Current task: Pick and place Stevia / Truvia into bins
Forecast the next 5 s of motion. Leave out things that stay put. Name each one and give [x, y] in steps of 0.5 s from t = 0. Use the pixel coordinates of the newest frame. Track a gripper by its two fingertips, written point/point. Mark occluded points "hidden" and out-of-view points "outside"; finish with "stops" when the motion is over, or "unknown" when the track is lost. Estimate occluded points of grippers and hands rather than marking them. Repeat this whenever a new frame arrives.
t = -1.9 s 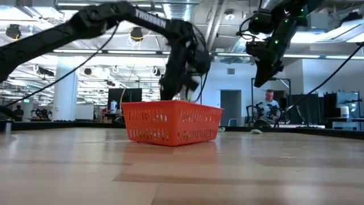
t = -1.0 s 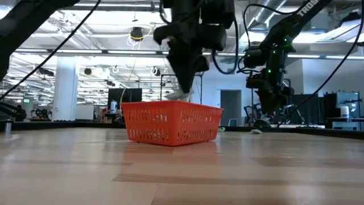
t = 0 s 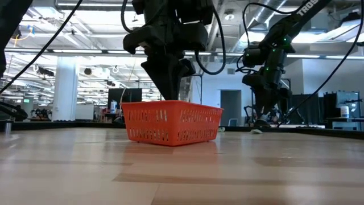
white and green sweetener packet: [257, 132] [257, 132] [256, 132] [255, 132] [254, 131] [254, 131] [255, 131] [255, 131] [240, 115] [214, 89] [197, 76]
robot's left gripper: [174, 103]/[169, 102] [165, 76]/[160, 72] [164, 64]/[161, 62] [160, 73]/[158, 73] [155, 86]/[152, 86] [157, 84]/[154, 84] [157, 84]/[155, 84] [157, 84]/[155, 84] [157, 84]/[155, 84] [153, 89]/[150, 89] [149, 97]/[148, 98]
robot's right gripper: [258, 112]/[264, 114] [254, 117]/[264, 119] [250, 130]/[259, 132] [248, 135]/[259, 136] [245, 132]/[255, 134] [250, 123]/[251, 121] [249, 126]/[247, 124] [254, 136]/[253, 134] [251, 133]/[251, 133] [228, 105]/[228, 105] [185, 63]/[185, 63]

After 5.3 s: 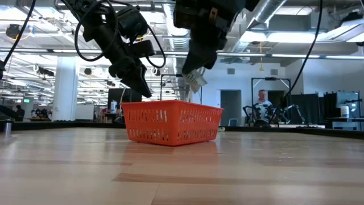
white and green sweetener packet: [195, 80] [183, 91] [202, 99] [217, 105] stops
white and green sweetener packet: [220, 129] [220, 129] [220, 129] [220, 129] [220, 129] [221, 129] [220, 129] [216, 118] [203, 90] [187, 68] hidden
robot's right gripper: [186, 72]/[186, 72] [187, 79]/[187, 82] [202, 89]/[202, 92] [217, 101]/[217, 102] [223, 119]/[224, 119] [220, 130]/[221, 130] [221, 131]/[222, 131] [220, 129]/[220, 129] [208, 92]/[208, 92] [197, 77]/[197, 77] [190, 64]/[189, 66]

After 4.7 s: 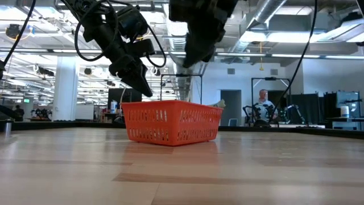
robot's left gripper: [152, 96]/[150, 96] [151, 96]/[150, 96] [151, 96]/[151, 96] [160, 88]/[159, 87] [155, 9]/[154, 6] outside outside outside outside outside [92, 6]/[92, 6]
robot's right gripper: [188, 68]/[188, 68] [190, 64]/[189, 68] [212, 74]/[211, 76] [232, 46]/[231, 46] [253, 10]/[253, 10] outside outside outside outside [295, 1]/[295, 1] [289, 18]/[289, 18]

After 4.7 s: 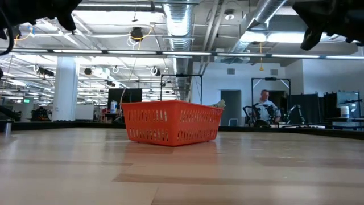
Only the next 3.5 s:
robot's left gripper: outside [94, 12]/[94, 12] [100, 37]/[100, 37] [101, 60]/[101, 59] stops
robot's right gripper: [293, 5]/[293, 5] [288, 20]/[288, 20] [283, 48]/[283, 48] [283, 55]/[283, 55] stops

